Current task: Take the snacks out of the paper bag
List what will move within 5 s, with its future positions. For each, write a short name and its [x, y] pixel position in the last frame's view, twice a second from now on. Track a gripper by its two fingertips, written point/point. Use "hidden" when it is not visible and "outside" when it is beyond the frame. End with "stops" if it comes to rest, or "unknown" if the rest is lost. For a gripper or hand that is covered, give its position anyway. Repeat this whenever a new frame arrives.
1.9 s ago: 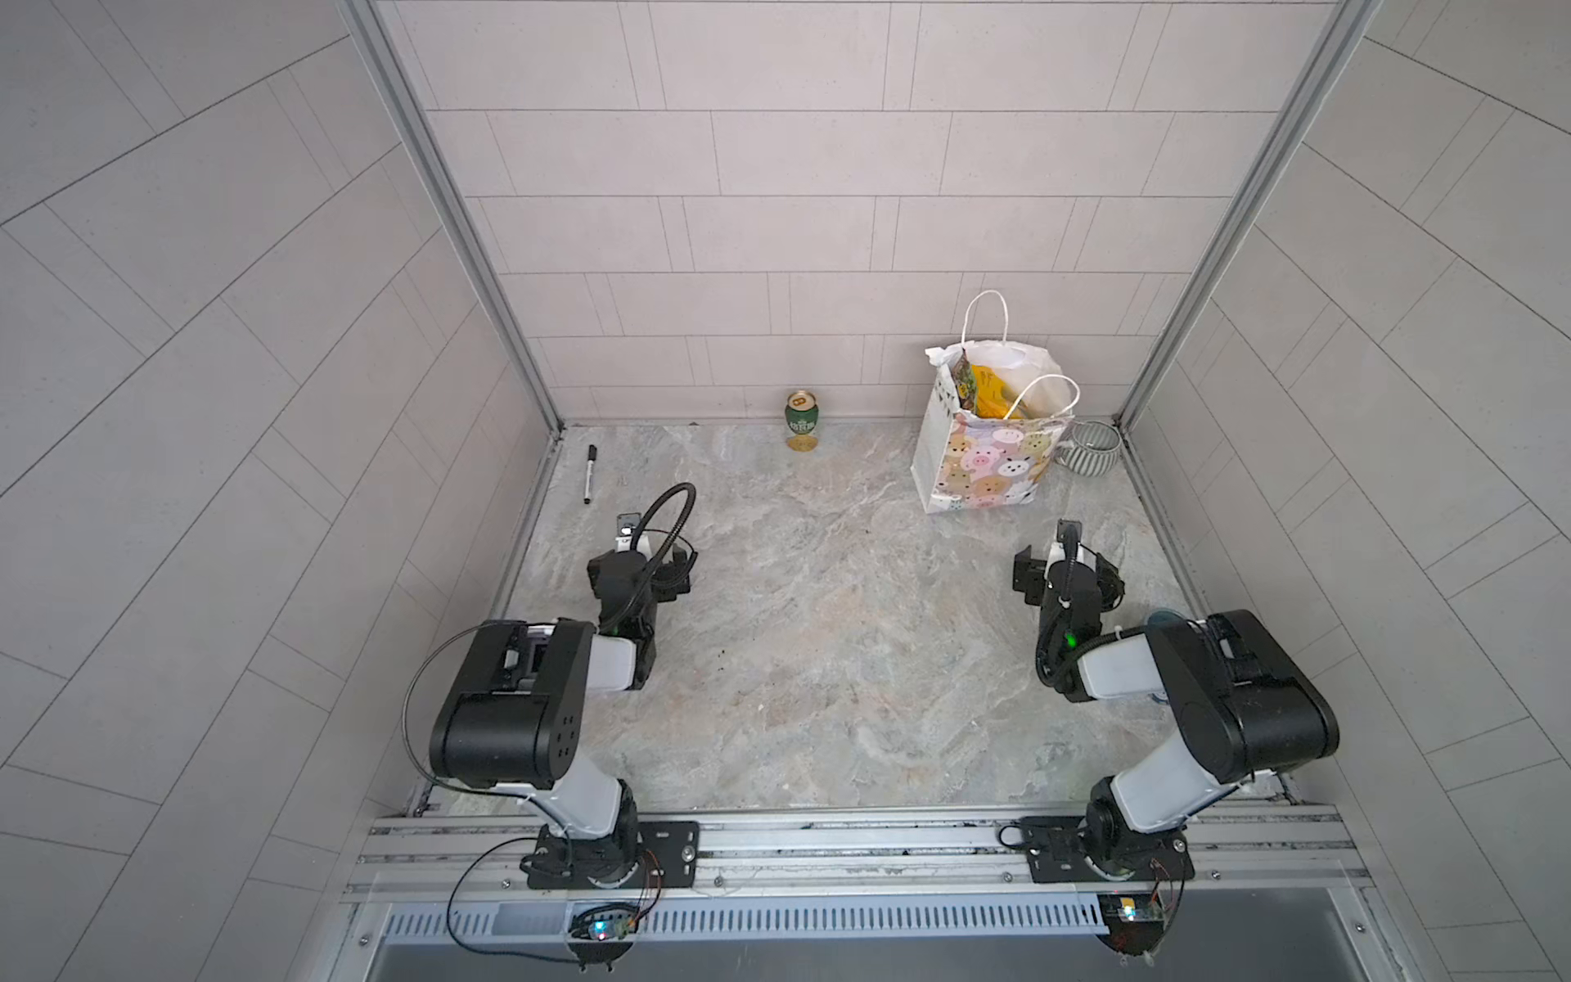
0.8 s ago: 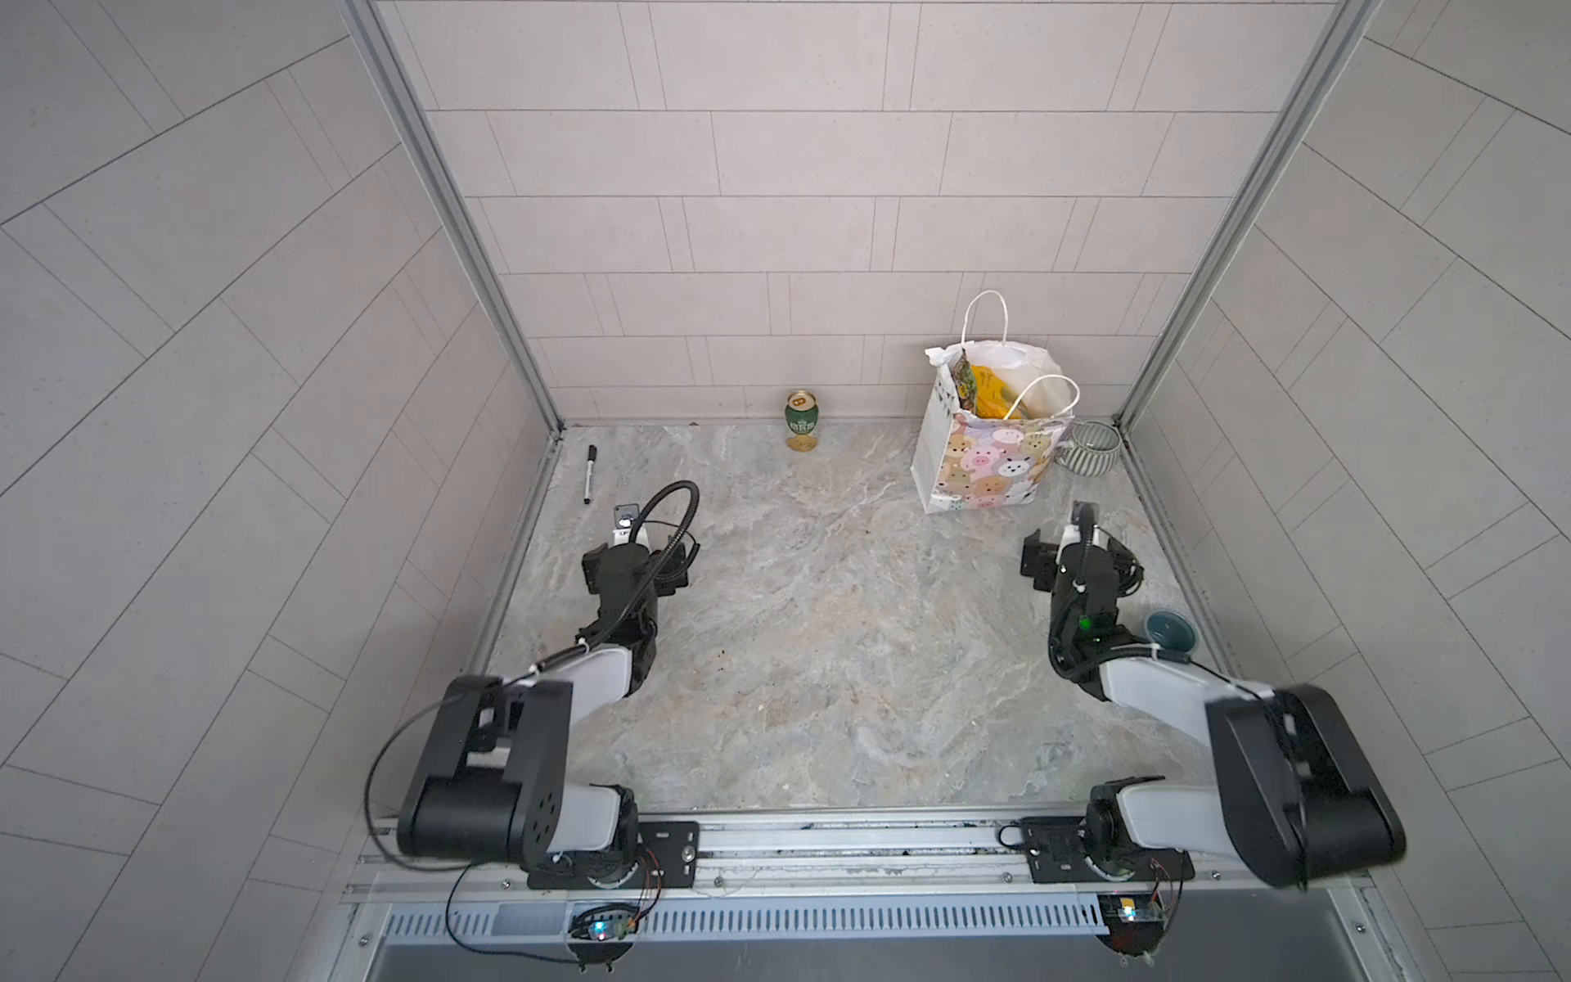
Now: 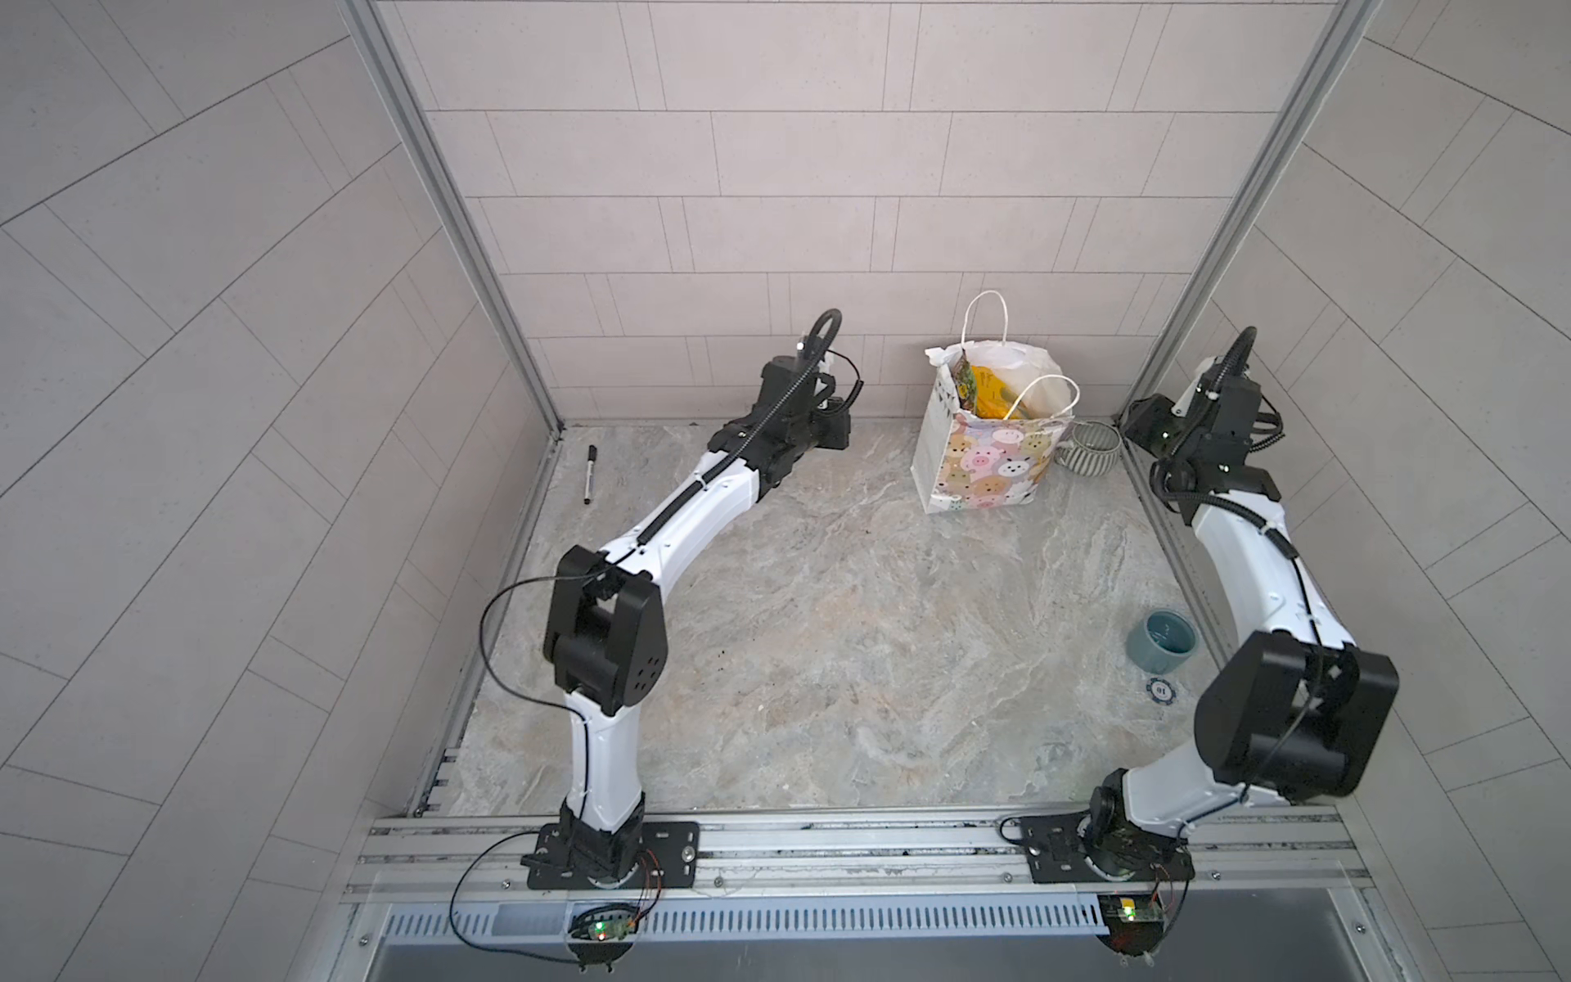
white printed paper bag: [989, 427] [989, 427] [988, 427] [984, 427] [952, 442] [913, 486] [876, 523] [849, 546] [842, 549] [835, 549] [820, 547]
green and red snack packet: [965, 398] [965, 398] [965, 398] [960, 398] [928, 412] [886, 457] [840, 497] [805, 523] [795, 527] [788, 526] [776, 520]
yellow snack packet: [989, 400] [989, 400] [989, 400] [987, 400] [955, 417] [916, 462] [874, 503] [844, 531] [837, 535] [831, 533] [817, 528]
left gripper: [827, 405]/[849, 417] [844, 412]/[867, 425] [850, 429]/[873, 442] [835, 442]/[857, 454] [785, 444]/[808, 457] [746, 476]/[768, 486] [723, 536]/[744, 549] [715, 572]/[735, 587] [730, 585]/[747, 599] [734, 596]/[750, 611] [721, 581]/[738, 596]
right gripper: [1132, 408]/[1117, 425] [1097, 354]/[1083, 371] [1082, 386]/[1072, 403] [1068, 405]/[1058, 422] [1026, 410]/[1016, 430] [987, 442]/[977, 464] [935, 483]/[926, 504] [899, 501]/[900, 522] [911, 533]/[919, 551] [912, 586]/[912, 601] [882, 603]/[880, 620]

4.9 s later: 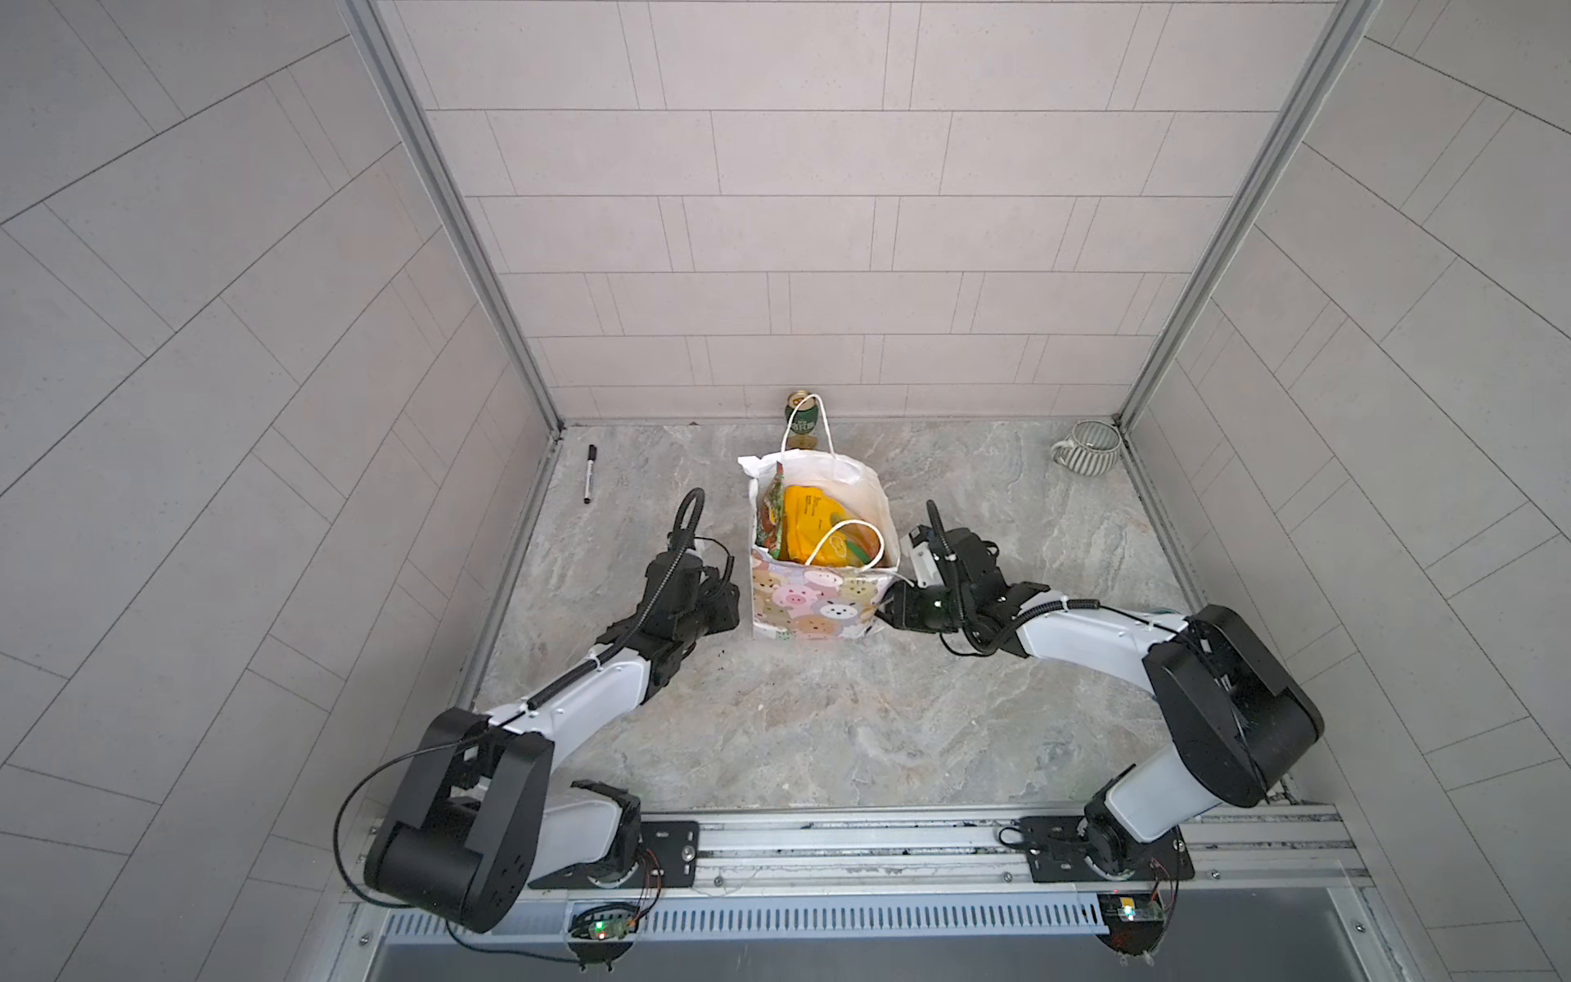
green and red snack packet: [776, 520] [776, 520] [776, 520] [775, 520] [773, 520] [773, 519] [770, 500] [778, 516] [789, 545] [793, 557] [796, 560]
left gripper: [724, 587]/[741, 601] [714, 530]/[725, 548] [738, 447]/[729, 469] [760, 431]/[743, 451] [772, 465]/[760, 479] [773, 466]/[767, 475] [773, 457]/[768, 464] [778, 475]/[773, 483] [783, 504]/[778, 511] [783, 518]/[778, 526] [783, 521]/[778, 528]
right gripper: [879, 599]/[876, 616] [891, 623]/[892, 635] [873, 620]/[877, 634] [872, 605]/[880, 623] [890, 592]/[902, 614] [871, 617]/[880, 634] [846, 594]/[853, 612] [857, 580]/[867, 602] [893, 557]/[895, 579] [893, 493]/[866, 510] [812, 550]/[798, 564]

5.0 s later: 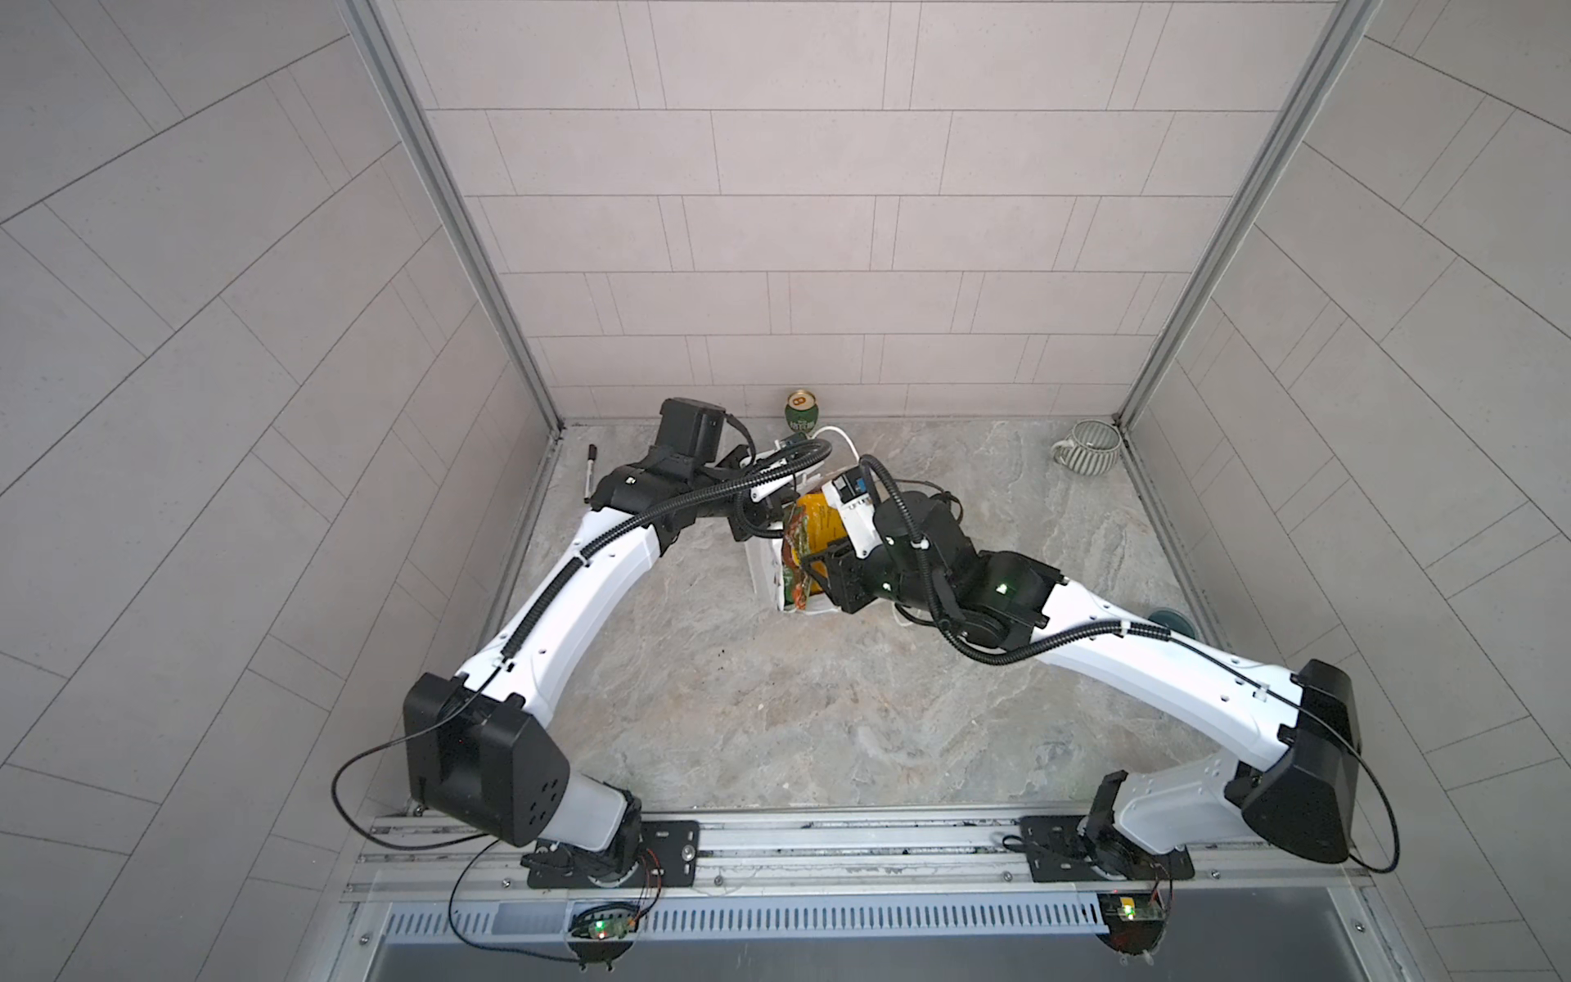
green and red snack packet: [795, 560] [800, 557] [874, 516] [967, 467] [1060, 506] [1075, 523] [1066, 526] [1058, 528] stops
right gripper: [813, 550]/[798, 565] [803, 550]/[798, 557] [888, 517]/[882, 525] [991, 476]/[984, 484] [1068, 508]/[1060, 518] [1073, 523]/[1065, 530] [1064, 522]/[1056, 530] [1058, 520]/[1047, 531] [1056, 517]/[1038, 533] [1057, 509]/[1035, 529] [1055, 494]/[1032, 513]

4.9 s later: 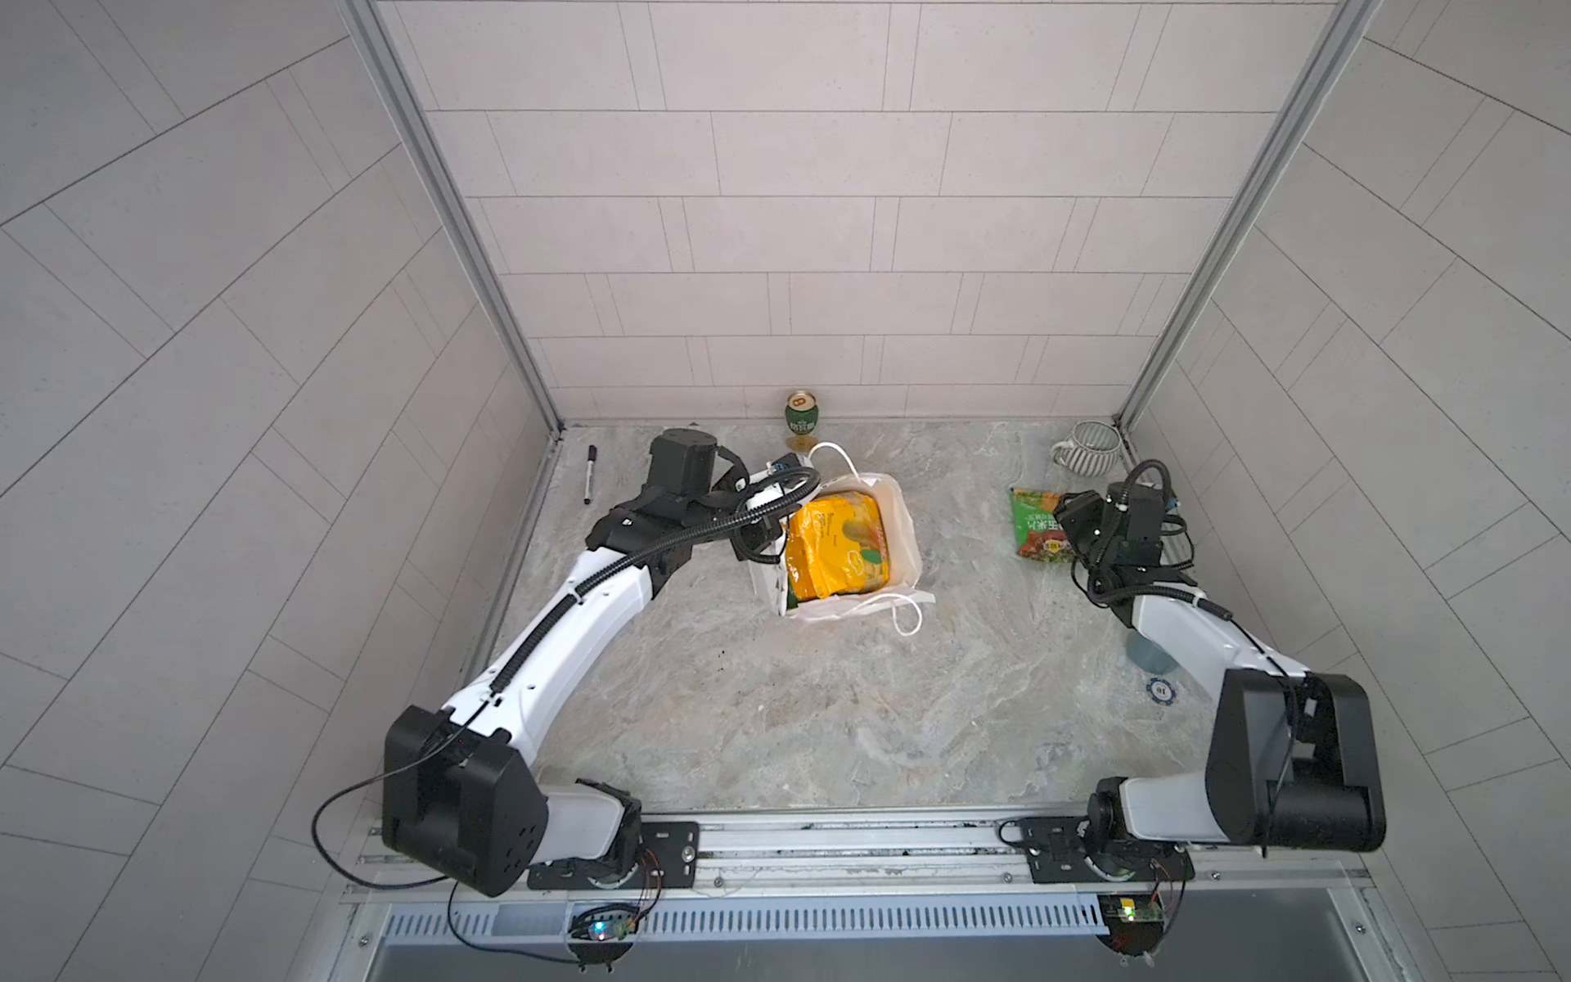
yellow snack packet: [840, 543] [840, 543] [840, 543] [840, 544] [840, 544] [840, 543] [841, 543] [845, 542] [851, 540] [853, 540] [880, 522]
right gripper: [1075, 493]/[1053, 513] [974, 497]/[948, 511] [903, 513]/[878, 526] [852, 538]/[833, 552] [824, 551]/[803, 570] [822, 547]/[802, 568] [821, 546]/[809, 561] [829, 548]/[822, 558] [845, 542]/[838, 551] [859, 525]/[852, 533] [895, 504]/[888, 511]

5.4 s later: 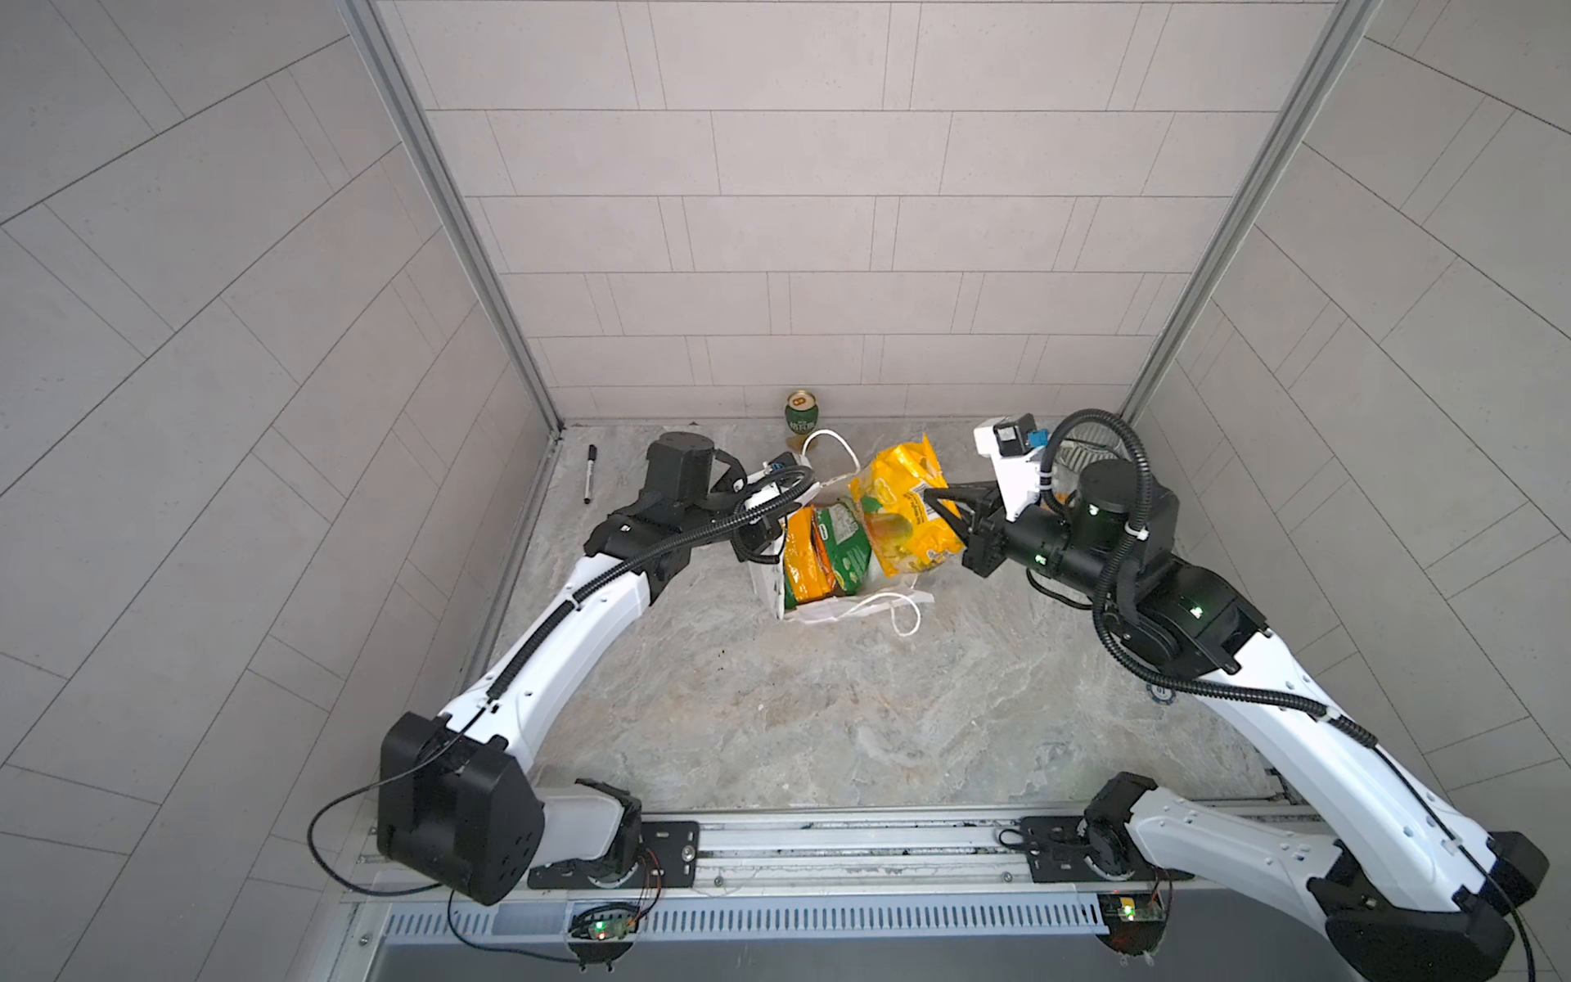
yellow snack packet: [906, 506] [954, 481] [985, 469] [968, 515] [949, 502] [957, 511] [962, 516] [961, 529] [958, 532] [964, 532] [979, 531]
right gripper: [925, 486]/[918, 493] [980, 459]/[974, 466] [1001, 445]/[996, 452] [972, 483]/[967, 491] [949, 482]/[944, 489] [962, 517]/[956, 525] [979, 505]/[971, 522] [973, 492]/[971, 521] [917, 519]/[917, 537] [907, 532]/[909, 549] [920, 537]/[923, 556]

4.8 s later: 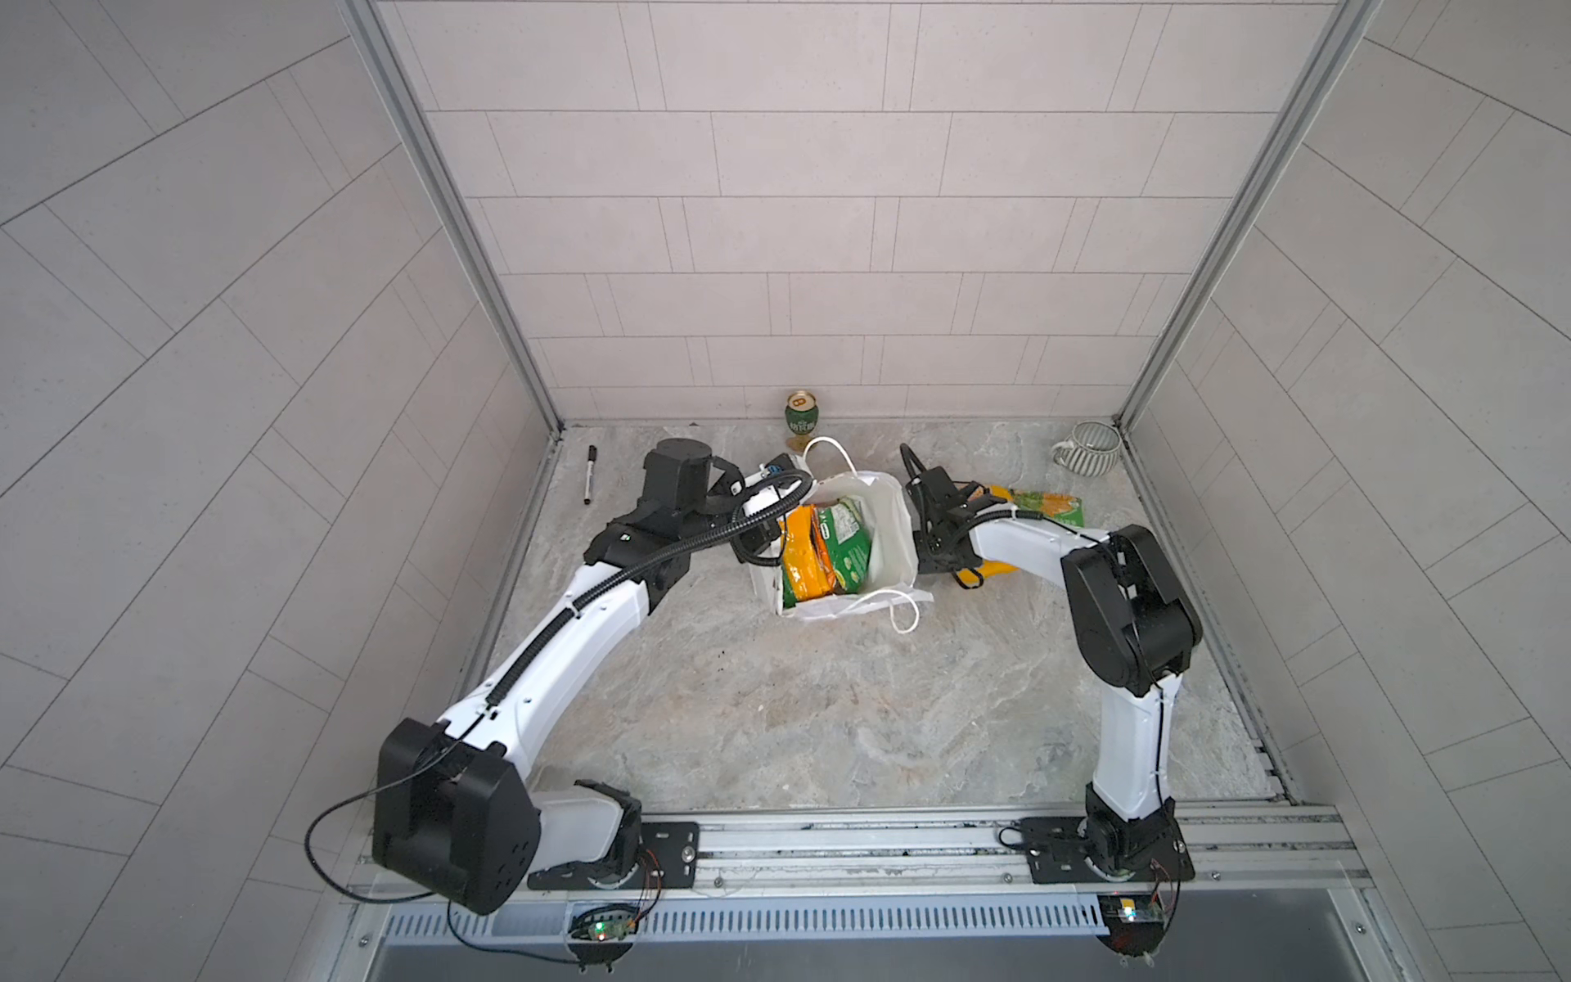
right gripper: [923, 545]/[925, 562] [916, 520]/[918, 543] [910, 499]/[913, 519] [906, 479]/[908, 498] [917, 469]/[918, 491] [943, 454]/[938, 483] [896, 514]/[889, 538] [849, 574]/[840, 594] [848, 582]/[836, 602] [844, 582]/[832, 601] [838, 571]/[824, 589]

